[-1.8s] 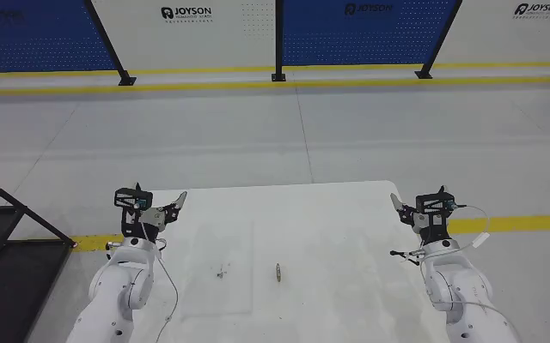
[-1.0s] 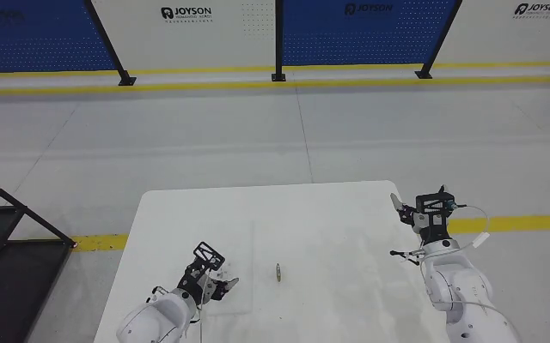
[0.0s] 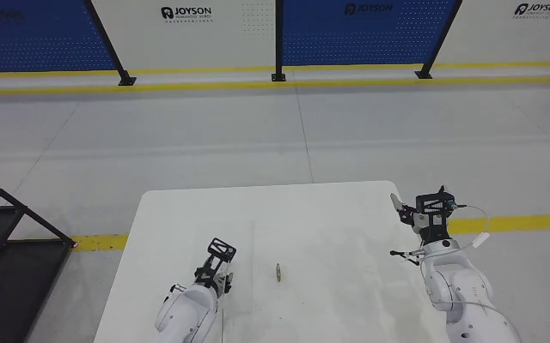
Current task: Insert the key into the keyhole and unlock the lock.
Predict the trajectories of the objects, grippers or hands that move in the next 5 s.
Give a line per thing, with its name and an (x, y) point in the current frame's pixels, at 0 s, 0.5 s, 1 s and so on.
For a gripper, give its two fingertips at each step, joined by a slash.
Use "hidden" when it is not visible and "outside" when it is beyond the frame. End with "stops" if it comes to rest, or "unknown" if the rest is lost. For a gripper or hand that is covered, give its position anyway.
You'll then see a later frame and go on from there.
left gripper: (211, 263)/(233, 274) (214, 267)/(230, 274) (217, 270)/(226, 274) (217, 269)/(223, 272) (213, 263)/(218, 266) (209, 258)/(213, 261) stops
right gripper: (391, 194)/(443, 185) (391, 194)/(443, 185) (391, 194)/(443, 185) (390, 195)/(442, 186) (385, 199)/(437, 188) (381, 203)/(432, 191) (352, 228)/(396, 209) (286, 286)/(315, 253) (275, 288)/(304, 256) (267, 287)/(293, 259) (275, 274)/(284, 264)

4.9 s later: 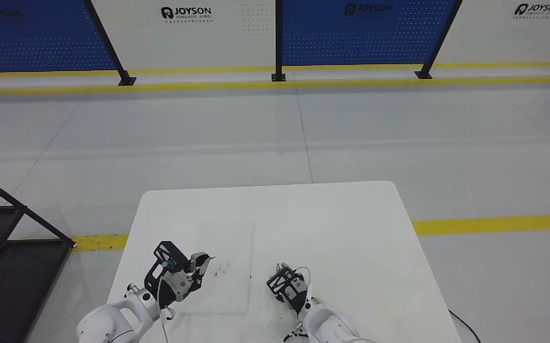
small silver key: (210, 259) (214, 260) (218, 260) (222, 261) (234, 265) (246, 265) (258, 261) (267, 258) (271, 255) (276, 250) (278, 250)
brass padlock: (278, 273) (284, 272) (290, 272) (296, 271) (293, 273) (293, 265) (297, 251) (298, 243) stops
left gripper: (206, 255)/(210, 258) (210, 256)/(214, 259) (214, 256)/(218, 260) (218, 257)/(222, 261) (230, 262)/(233, 264) (241, 262)/(244, 264) (253, 260)/(255, 260) (261, 257)/(263, 257) (266, 254)/(268, 254) (271, 250)/(273, 251) (273, 250)/(275, 251)
right gripper: (274, 274)/(284, 264) (280, 274)/(287, 264) (286, 273)/(290, 265) (292, 272)/(294, 265) (290, 274)/(291, 267) (291, 266)/(294, 260) (295, 251)/(299, 247) (297, 243)/(302, 240) stops

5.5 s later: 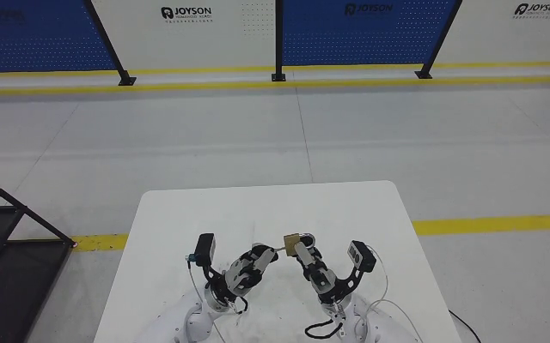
left gripper: (273, 250)/(275, 250) (273, 249)/(274, 249) (272, 248)/(274, 248) (272, 246)/(273, 246) (272, 245)/(274, 245) (274, 244)/(277, 246) (275, 244)/(278, 246) (274, 242)/(277, 244) stops

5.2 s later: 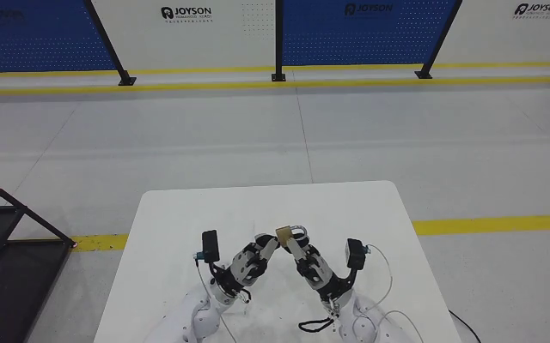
small silver key: (279, 240) (280, 238) (280, 238) (281, 237) (281, 236) (281, 236) (282, 236) (282, 235) (280, 237) (266, 248) (252, 259)
brass padlock: (290, 236) (290, 234) (290, 233) (290, 232) (290, 231) (290, 230) (290, 230) (290, 229) (287, 230) (271, 239) (255, 248)
left gripper: (275, 238)/(278, 241) (277, 237)/(279, 240) (277, 236)/(279, 239) (277, 235)/(279, 238) (277, 234)/(279, 237) (278, 236)/(281, 238) (278, 236)/(282, 238) (279, 236)/(282, 238) (271, 234)/(276, 238) (228, 231)/(243, 238) (185, 228)/(210, 238)
right gripper: (289, 239)/(294, 237) (290, 238)/(295, 235) (290, 237)/(295, 234) (290, 235)/(295, 232) (290, 233)/(295, 231) (289, 232)/(294, 230) (288, 231)/(294, 229) (288, 230)/(294, 228) (285, 232)/(291, 229) (269, 241)/(275, 238) (252, 250)/(258, 247)

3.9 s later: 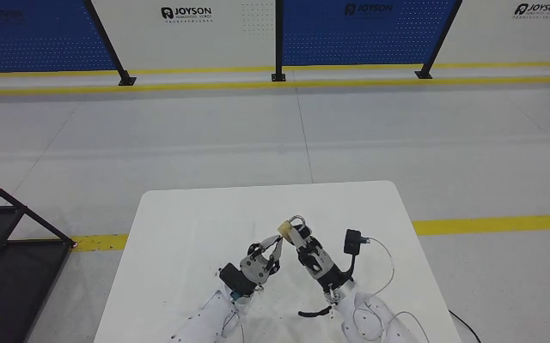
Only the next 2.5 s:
small silver key: (283, 235) (269, 246) (255, 257) (243, 266) hidden hidden
brass padlock: (290, 228) (274, 237) (258, 246) (245, 254) (246, 259) (247, 262)
left gripper: (279, 235)/(283, 238) (236, 232)/(250, 238) (193, 228)/(216, 238) (159, 226)/(190, 238) stops
right gripper: (289, 230)/(295, 227) (272, 239)/(278, 236) (256, 248)/(262, 245) (240, 257)/(249, 253) (229, 263)/(253, 258) (222, 267)/(255, 261)

